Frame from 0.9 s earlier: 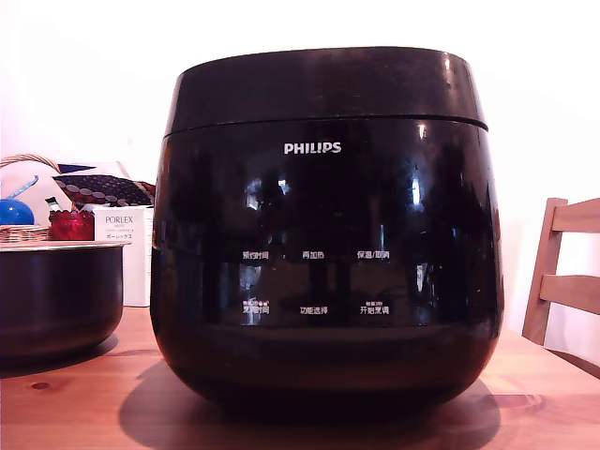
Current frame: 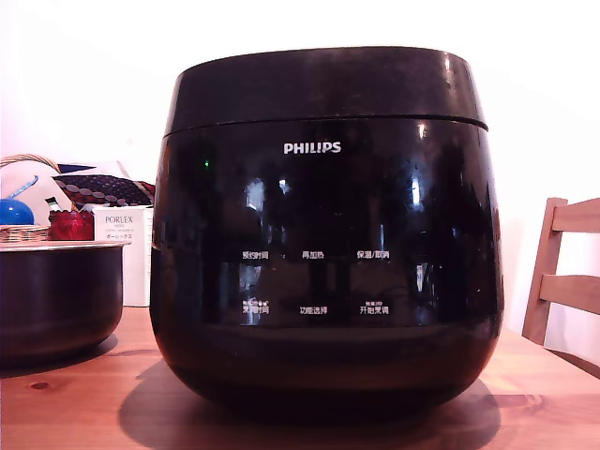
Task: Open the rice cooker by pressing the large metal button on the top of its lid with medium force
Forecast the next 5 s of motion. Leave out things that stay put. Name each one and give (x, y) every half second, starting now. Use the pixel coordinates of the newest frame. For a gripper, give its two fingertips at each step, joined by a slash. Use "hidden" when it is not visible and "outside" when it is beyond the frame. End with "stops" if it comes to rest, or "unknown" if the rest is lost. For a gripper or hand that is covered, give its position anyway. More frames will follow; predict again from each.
black robot gripper: outside outside outside outside outside (315, 11)/(312, 24) (322, 37)/(320, 50) (337, 52)/(331, 63) (333, 58)/(325, 68) stops

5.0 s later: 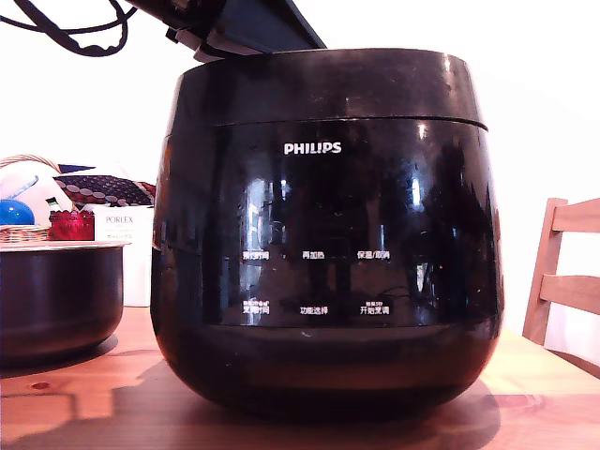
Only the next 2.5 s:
black rice cooker lid: (326, 88) (326, 79) (326, 67) (326, 58) (329, 56) (330, 54)
black robot gripper: (334, 61)/(326, 71) (335, 39)/(328, 50) outside outside outside outside

